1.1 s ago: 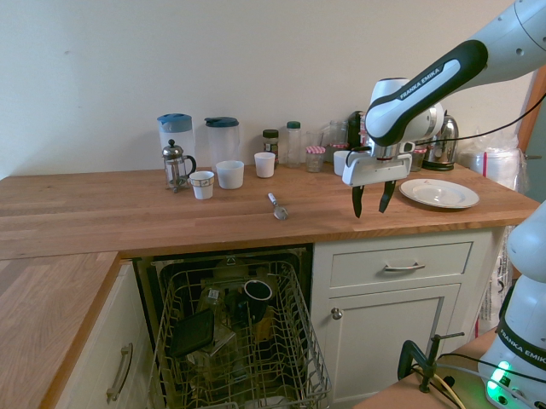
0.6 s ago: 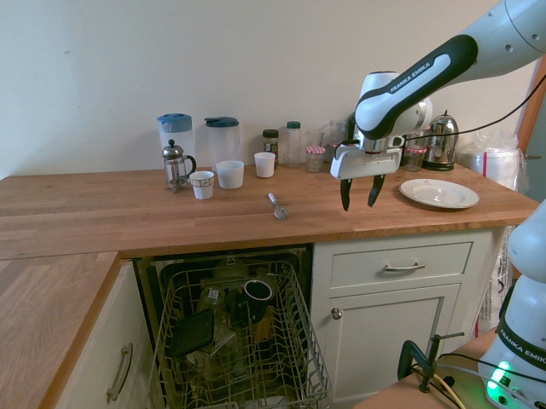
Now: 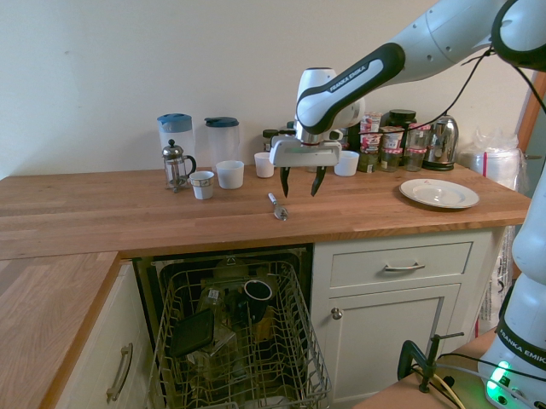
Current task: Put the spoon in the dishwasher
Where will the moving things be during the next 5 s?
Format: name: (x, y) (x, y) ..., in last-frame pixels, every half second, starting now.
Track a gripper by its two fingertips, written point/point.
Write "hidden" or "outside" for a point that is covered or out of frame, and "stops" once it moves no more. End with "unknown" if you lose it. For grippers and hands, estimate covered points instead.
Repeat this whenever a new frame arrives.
metal spoon with white handle: (278, 207) (278, 207) (278, 207) (278, 207) (278, 207) (278, 207) (279, 207) (282, 203) (284, 221) (276, 269) (270, 305)
robot gripper with black fingers: (286, 197)/(312, 196) (267, 202)/(294, 200) (264, 205)/(290, 203) (265, 208)/(290, 206) (268, 209)/(288, 208) (272, 209)/(283, 209) (277, 208)/(281, 208) (279, 203)/(283, 203) (280, 221)/(285, 221) (272, 270)/(277, 269) (266, 305)/(271, 305)

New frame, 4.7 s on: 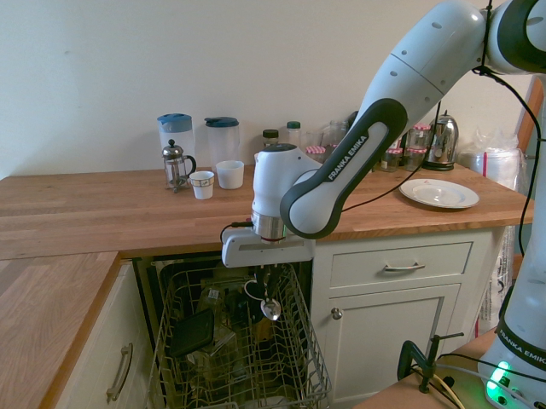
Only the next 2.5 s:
metal spoon with white handle: (269, 297) (272, 312) (273, 341) (271, 359) (269, 369) (269, 378)
robot gripper with black fingers: (264, 298)/(270, 297) (267, 312)/(273, 311) (268, 341)/(274, 340) (267, 359)/(273, 358) (261, 360)/(273, 358) (258, 360)/(276, 356)

